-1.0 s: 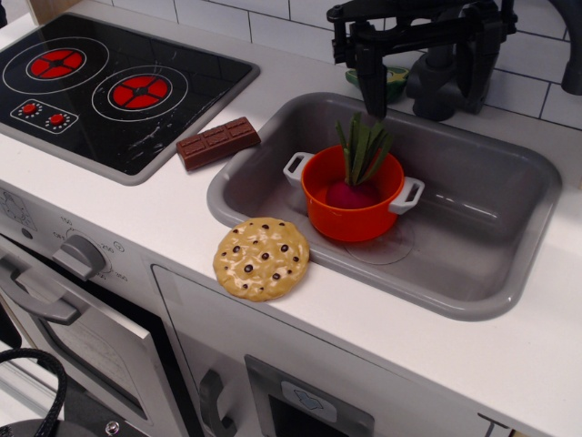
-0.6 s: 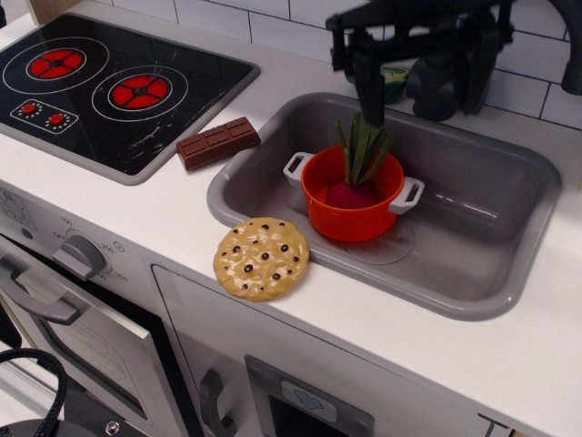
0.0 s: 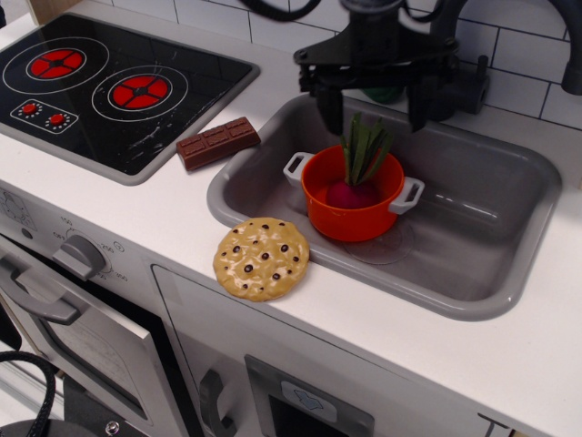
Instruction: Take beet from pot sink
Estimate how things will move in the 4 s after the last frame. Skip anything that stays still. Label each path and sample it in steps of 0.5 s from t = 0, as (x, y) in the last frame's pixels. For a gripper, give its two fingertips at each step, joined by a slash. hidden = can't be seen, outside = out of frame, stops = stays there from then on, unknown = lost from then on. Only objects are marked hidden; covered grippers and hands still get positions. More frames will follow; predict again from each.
purple toy beet with green leaves: (356, 174) (356, 174) (353, 173) (351, 163) (355, 122) (398, 157) (458, 224) (457, 234) (457, 233)
black robot gripper: (335, 133)/(417, 129) (328, 156)/(400, 153) (326, 155)/(378, 154) (343, 135)/(363, 134) (347, 90)/(367, 88) (389, 117)/(412, 115) (453, 188)/(476, 186) (451, 199)/(488, 196) (444, 197)/(507, 192)

